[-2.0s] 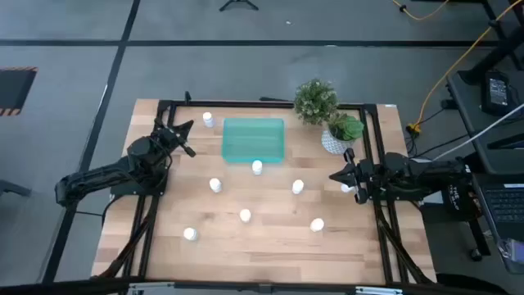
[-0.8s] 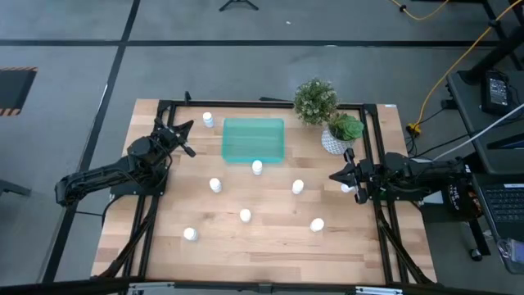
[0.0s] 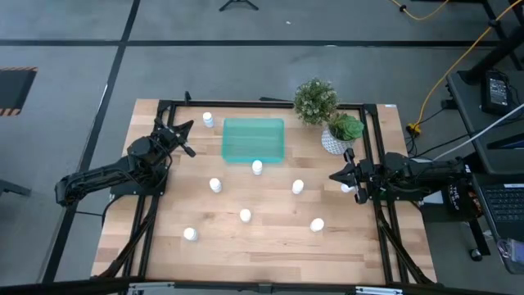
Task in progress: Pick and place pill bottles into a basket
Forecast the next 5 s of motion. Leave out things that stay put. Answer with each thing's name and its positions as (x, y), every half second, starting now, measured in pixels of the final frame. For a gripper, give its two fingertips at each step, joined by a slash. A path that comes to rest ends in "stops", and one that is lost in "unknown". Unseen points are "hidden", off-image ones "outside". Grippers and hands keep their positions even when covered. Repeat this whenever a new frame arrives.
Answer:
robot's left gripper: (193, 121)/(193, 121) (193, 121)/(193, 121) (193, 121)/(193, 121) (193, 121)/(193, 121) (193, 121)/(193, 121) (193, 121)/(193, 121) (193, 121)/(193, 121) (193, 121)/(193, 121) (197, 125)/(197, 125) (206, 140)/(206, 140) (206, 144)/(206, 144)

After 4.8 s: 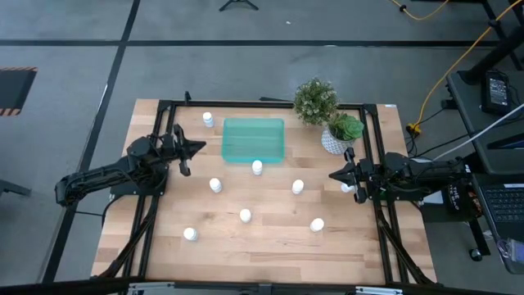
robot's left gripper: (206, 144)/(206, 144) (206, 144)/(206, 144) (206, 144)/(206, 144) (206, 144)/(206, 144) (208, 148)/(208, 148) (208, 148)/(208, 148) (208, 148)/(208, 148) (208, 145)/(209, 150) (206, 141)/(209, 154) (199, 128)/(206, 138) (200, 122)/(210, 130)
robot's right gripper: (329, 177)/(329, 176) (329, 177)/(329, 176) (329, 177)/(329, 176) (329, 177)/(329, 176) (329, 177)/(329, 176) (330, 176)/(330, 176) (329, 170)/(329, 170) (329, 168)/(329, 167) stops

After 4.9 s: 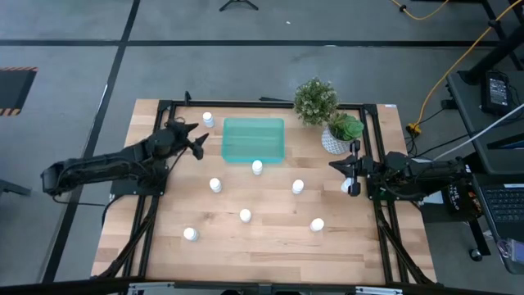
robot's left gripper: (199, 124)/(209, 133) (201, 116)/(212, 124) (197, 116)/(208, 122) (201, 113)/(212, 119) (201, 113)/(212, 118) (204, 112)/(214, 118) stops

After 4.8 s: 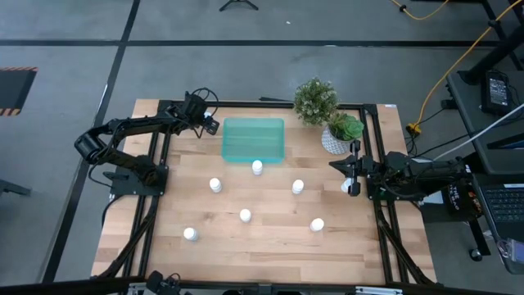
white pill bottle: (208, 120) (211, 120) (214, 121) (217, 121) (232, 126) (235, 127) stops
robot's left gripper: (204, 115)/(211, 119) (206, 115)/(211, 119) (204, 112)/(210, 116) (214, 116)/(218, 122) (228, 120)/(232, 125) (232, 121)/(236, 126) (231, 123)/(235, 129) (231, 123)/(236, 130) (231, 123)/(236, 130) (231, 123)/(236, 130) (234, 119)/(238, 127)

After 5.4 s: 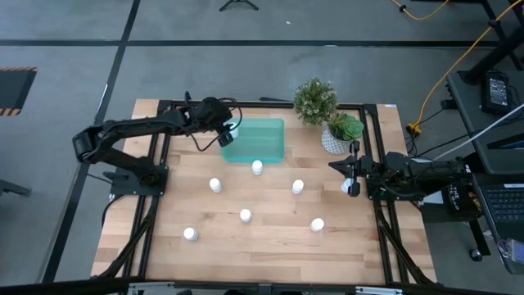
robot's left gripper: (228, 117)/(232, 124) (226, 135)/(226, 136) (222, 153)/(222, 153) (223, 168)/(223, 168) (223, 168)/(223, 169) (223, 168)/(223, 168) (223, 168)/(223, 168) (223, 168)/(223, 168) (223, 162)/(223, 163) stops
robot's right gripper: (329, 165)/(329, 165) (329, 165)/(329, 165) (329, 165)/(329, 165) (329, 165)/(329, 165) (329, 165)/(329, 164) (322, 166)/(322, 165) (314, 164)/(314, 164) (309, 178)/(309, 178) (307, 179)/(307, 179) (309, 183)/(309, 178) (307, 187)/(308, 174)

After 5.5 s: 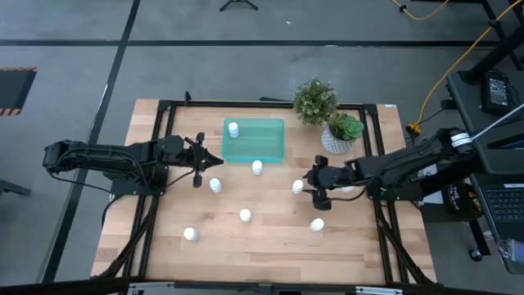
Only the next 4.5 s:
white pill bottle: (297, 187) (296, 188) (296, 186) (296, 185) (292, 186) (281, 169) (265, 149) (255, 138) (250, 132) (248, 129)
robot's left gripper: (223, 162)/(223, 162) (224, 162)/(224, 162) (224, 162)/(224, 162) (224, 161)/(224, 162) (224, 161)/(224, 162) (224, 158)/(224, 158) (224, 158)/(224, 158) (222, 146)/(222, 146) stops
robot's right gripper: (303, 191)/(303, 179) (298, 193)/(298, 181) (296, 191)/(296, 179) (296, 189)/(296, 179) (293, 189)/(293, 182) (283, 174)/(281, 166) (266, 155)/(265, 147) (248, 136)/(248, 129) (248, 129)/(248, 122) (247, 129)/(247, 122)

